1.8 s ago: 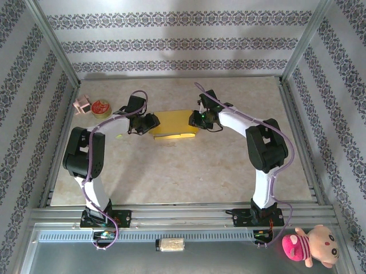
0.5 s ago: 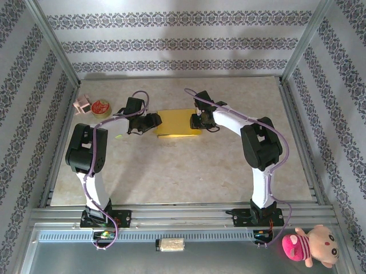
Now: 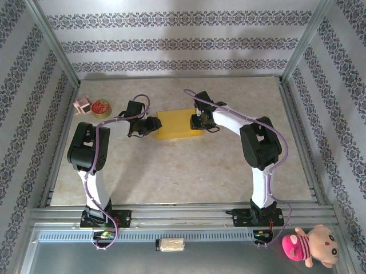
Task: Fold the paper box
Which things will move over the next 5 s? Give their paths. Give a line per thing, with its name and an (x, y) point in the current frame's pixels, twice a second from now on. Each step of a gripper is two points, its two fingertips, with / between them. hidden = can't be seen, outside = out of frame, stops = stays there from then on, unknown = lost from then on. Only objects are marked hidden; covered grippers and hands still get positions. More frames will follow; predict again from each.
robot's left gripper: (155, 129)/(160, 126) (156, 128)/(160, 126) (150, 119)/(159, 115) (152, 131)/(158, 128) (151, 130)/(161, 126) (150, 128)/(162, 123) (152, 129)/(159, 126) (148, 123)/(161, 117) (148, 124)/(161, 118) (156, 121)/(165, 114) (163, 118)/(167, 112)
robot's right gripper: (194, 126)/(202, 126) (194, 126)/(198, 126) (192, 118)/(200, 120) (192, 124)/(201, 126) (192, 124)/(202, 126) (190, 118)/(201, 121) (190, 125)/(197, 127) (190, 123)/(200, 125) (192, 125)/(196, 126) (198, 125)/(200, 126) (198, 124)/(200, 126)

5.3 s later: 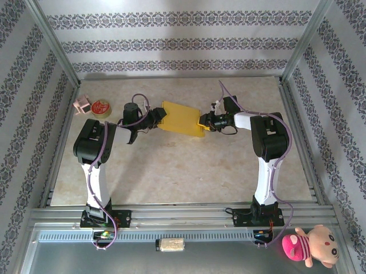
yellow paper box: (181, 119) (177, 109) (174, 106) (177, 111) (180, 117) (191, 130) (194, 133) (195, 132) (193, 132) stops
robot's left gripper: (167, 117)/(169, 113) (163, 107)/(165, 103) (160, 105)/(163, 101) (161, 104)/(164, 98) (136, 91)/(148, 84) (134, 108)/(148, 116) (141, 120)/(153, 126) (156, 119)/(162, 123) (166, 118)/(171, 120) (168, 117)/(171, 119) (170, 116)/(174, 120)
robot's right gripper: (198, 124)/(201, 126) (198, 113)/(209, 113) (172, 130)/(178, 112) (176, 112)/(178, 105) (183, 120)/(184, 113) (189, 135)/(190, 128) (193, 135)/(194, 129) (192, 134)/(193, 129) (190, 135)/(191, 130) stops

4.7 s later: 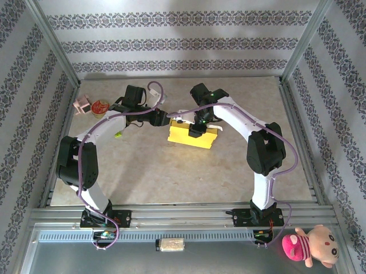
robot's left gripper: (167, 116)/(172, 119) (171, 115)/(174, 120) (172, 115)/(175, 121) (171, 121)/(173, 123) (173, 121)/(173, 121) (173, 116)/(173, 116) (174, 117)/(175, 117) (175, 118)/(176, 118) (175, 118)/(176, 119) (171, 117)/(176, 119) (167, 112)/(174, 116)

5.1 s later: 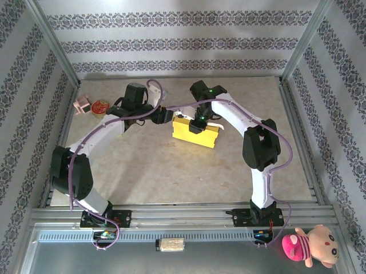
robot's left gripper: (167, 110)/(173, 114) (168, 109)/(173, 112) (171, 111)/(174, 111) (173, 113)/(175, 114) (175, 114)/(176, 114) (174, 117)/(175, 117) (173, 118)/(173, 118) (174, 117)/(174, 117) (175, 117)/(175, 117) (176, 117)/(176, 117) (172, 118)/(175, 119)
robot's right gripper: (192, 132)/(193, 128) (192, 132)/(193, 128) (192, 132)/(193, 128) (192, 132)/(193, 128) (192, 131)/(193, 128) (192, 131)/(193, 127) (186, 128)/(191, 121) (184, 130)/(190, 119) (189, 128)/(194, 117) (191, 127)/(194, 120) (191, 126)/(193, 120)

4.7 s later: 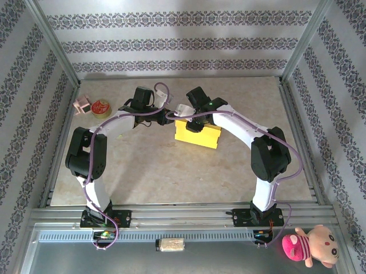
yellow paper box: (198, 133) (199, 129) (200, 126) (199, 125) (199, 124) stops
robot's left gripper: (176, 117)/(177, 118) (172, 116)/(175, 118) (176, 108)/(179, 110) (179, 108)/(179, 108) (178, 108)/(178, 108) (178, 107)/(178, 107) (179, 106)/(179, 106) (178, 108)/(178, 108) (173, 107)/(177, 108) (174, 100)/(177, 101) (175, 104)/(178, 105)
robot's right gripper: (191, 126)/(194, 120) (191, 124)/(194, 118) (192, 123)/(195, 118) (191, 123)/(194, 118) (190, 123)/(193, 118) (189, 121)/(192, 117) (190, 118)/(193, 114) stops

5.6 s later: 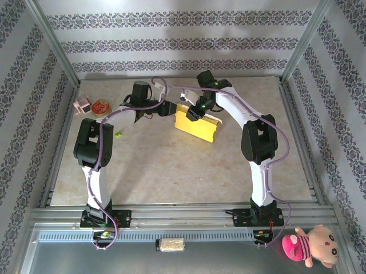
robot's right gripper: (188, 118)/(191, 114) (188, 118)/(191, 114) (188, 118)/(191, 114) (188, 119)/(191, 114) (184, 114)/(190, 107) (212, 106)/(221, 105) (219, 121)/(227, 121) (218, 126)/(223, 125) (219, 123)/(223, 123) (219, 123)/(221, 122) (221, 119)/(221, 119)

